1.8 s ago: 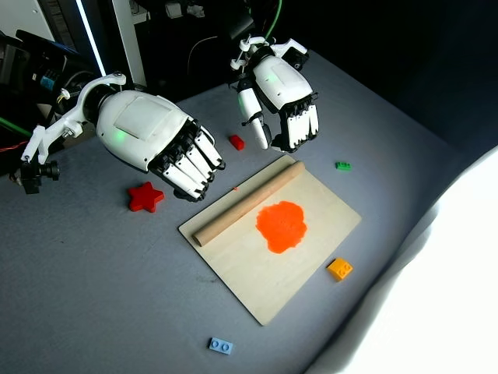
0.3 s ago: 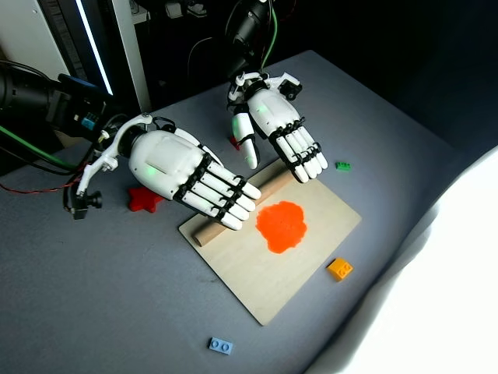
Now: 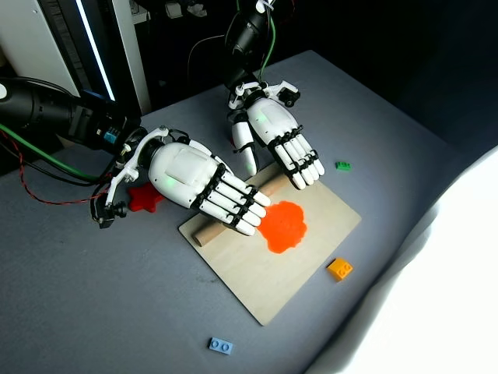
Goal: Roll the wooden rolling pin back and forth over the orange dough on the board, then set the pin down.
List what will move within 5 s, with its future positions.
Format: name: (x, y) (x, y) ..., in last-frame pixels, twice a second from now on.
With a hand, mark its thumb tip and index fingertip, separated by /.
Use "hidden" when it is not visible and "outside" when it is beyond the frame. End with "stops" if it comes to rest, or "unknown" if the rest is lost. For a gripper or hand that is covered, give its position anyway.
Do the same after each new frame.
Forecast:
wooden rolling pin: (250, 203) (250, 203) (250, 203) (252, 205) (254, 207) (256, 210) (258, 211) (260, 215) (263, 218) (265, 220) (269, 224)
left robot hand: (233, 180)/(269, 203) (238, 188)/(275, 215) (243, 192)/(279, 218) (244, 193)/(280, 221) (246, 194)/(281, 223) (247, 197)/(281, 228) (249, 204)/(280, 237) (250, 206)/(281, 239) (253, 208)/(284, 241) (258, 212)/(289, 245) (261, 218)/(292, 253)
right robot hand: (254, 175)/(302, 188) (252, 178)/(300, 193) (254, 182)/(300, 196) (255, 185)/(302, 199) (256, 188)/(304, 202) (258, 192)/(306, 206) (260, 196)/(308, 210) (265, 200)/(313, 214) (268, 204)/(317, 218) (271, 207)/(321, 221) (274, 209)/(325, 223)

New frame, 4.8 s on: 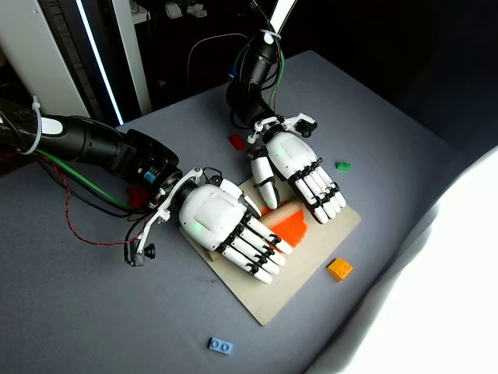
wooden rolling pin: (268, 223) (270, 226) (272, 230) (275, 234) (278, 238) (281, 242) (284, 245) (287, 249) (290, 253) (291, 256) (290, 257)
left robot hand: (260, 217)/(291, 251) (263, 220)/(294, 255) (266, 223)/(297, 259) (268, 227)/(299, 263) (270, 230)/(301, 267) (271, 233)/(302, 271) (273, 237)/(305, 276) (276, 241)/(308, 282) (279, 246)/(310, 287) stops
right robot hand: (274, 208)/(324, 222) (275, 211)/(326, 225) (277, 214)/(328, 228) (280, 217)/(331, 231) (285, 219)/(336, 233) (288, 225)/(340, 240) (291, 228)/(343, 243) (294, 231)/(346, 247) (296, 235)/(348, 251) (297, 238)/(349, 255) (297, 238)/(346, 256)

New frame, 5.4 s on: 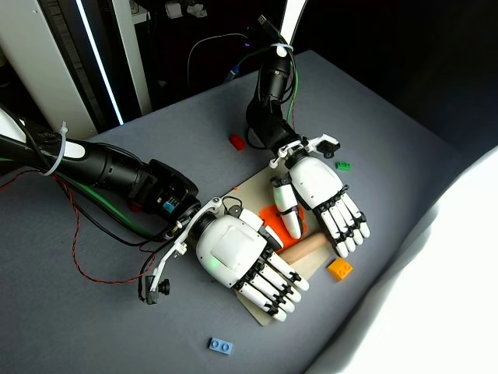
wooden rolling pin: (290, 257) (288, 257) (286, 254) (284, 251) (281, 248) (278, 245) (275, 242) (271, 238) (268, 236) (263, 234) (260, 230)
left robot hand: (282, 248)/(308, 288) (280, 247)/(307, 288) (277, 242)/(303, 283) (273, 237)/(299, 276) (270, 233)/(296, 272) (267, 232)/(293, 271) (263, 232)/(288, 271) (258, 231)/(282, 270) (255, 231)/(278, 270) (250, 230)/(273, 269) (247, 228)/(268, 266)
right robot hand: (297, 238)/(344, 256) (294, 236)/(341, 256) (292, 231)/(338, 252) (290, 224)/(335, 246) (286, 219)/(331, 242) (283, 214)/(327, 237) (280, 209)/(323, 233) (278, 204)/(321, 228) (272, 200)/(313, 226) (270, 194)/(310, 220) (268, 189)/(307, 215)

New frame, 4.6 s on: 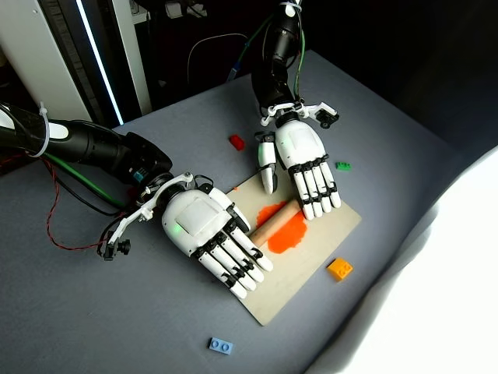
wooden rolling pin: (262, 233) (259, 229) (255, 225) (252, 221) (250, 217) stops
left robot hand: (249, 230)/(272, 269) (246, 227)/(268, 266) (243, 225)/(264, 263) (240, 222)/(260, 259) (237, 219)/(256, 257) (234, 217)/(252, 255) stops
right robot hand: (270, 193)/(310, 219) (267, 188)/(306, 213) (264, 183)/(302, 208) (261, 178)/(298, 203) (257, 175)/(294, 199) (254, 171)/(291, 195) (252, 168)/(287, 193) (249, 167)/(283, 192) (250, 167)/(284, 192) (251, 169)/(286, 196) (258, 170)/(294, 198)

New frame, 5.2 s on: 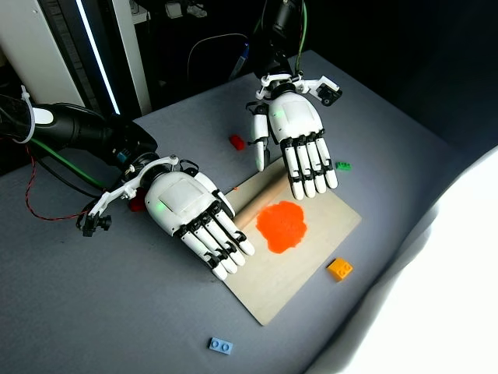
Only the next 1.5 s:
left robot hand: (234, 217)/(253, 253) (238, 218)/(258, 256) (239, 226)/(263, 269) (234, 234)/(260, 291)
right robot hand: (261, 171)/(299, 199) (266, 166)/(304, 199) (263, 157)/(302, 194) (256, 145)/(297, 187)

